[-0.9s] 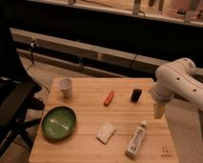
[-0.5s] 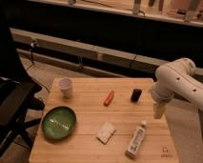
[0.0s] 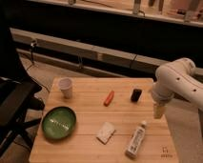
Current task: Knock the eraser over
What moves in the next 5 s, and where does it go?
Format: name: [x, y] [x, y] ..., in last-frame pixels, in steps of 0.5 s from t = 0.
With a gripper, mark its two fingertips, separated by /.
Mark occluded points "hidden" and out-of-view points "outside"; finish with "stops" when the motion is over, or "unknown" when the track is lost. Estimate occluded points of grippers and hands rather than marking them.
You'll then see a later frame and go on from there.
robot's right gripper: [156, 119]/[150, 96] [156, 119]/[150, 96] [156, 119]/[150, 96] [154, 116]/[148, 93] [154, 115]/[148, 92] [153, 113]/[147, 91] [151, 111]/[146, 89] [150, 109]/[145, 88] [149, 108]/[144, 87] [148, 106]/[143, 86] [147, 105]/[141, 85]

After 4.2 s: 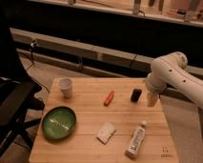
robot's right gripper: [149, 107]/[143, 86] [147, 106]/[142, 85] [147, 105]/[141, 85] [146, 104]/[140, 84] [145, 103]/[139, 83] [144, 103]/[138, 83] [143, 102]/[136, 83] [142, 102]/[135, 83] [141, 101]/[134, 82] [141, 101]/[133, 82] [140, 100]/[132, 82]

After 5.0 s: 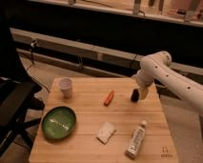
robot's right gripper: [140, 100]/[132, 82] [137, 96]/[133, 86] [135, 92]/[134, 90] [133, 92]/[133, 90] [131, 92]/[130, 91] [129, 92]/[128, 91] [127, 92]/[126, 91] [125, 92]/[124, 91] [125, 92]/[124, 91] [125, 93]/[124, 91] [132, 94]/[131, 93]

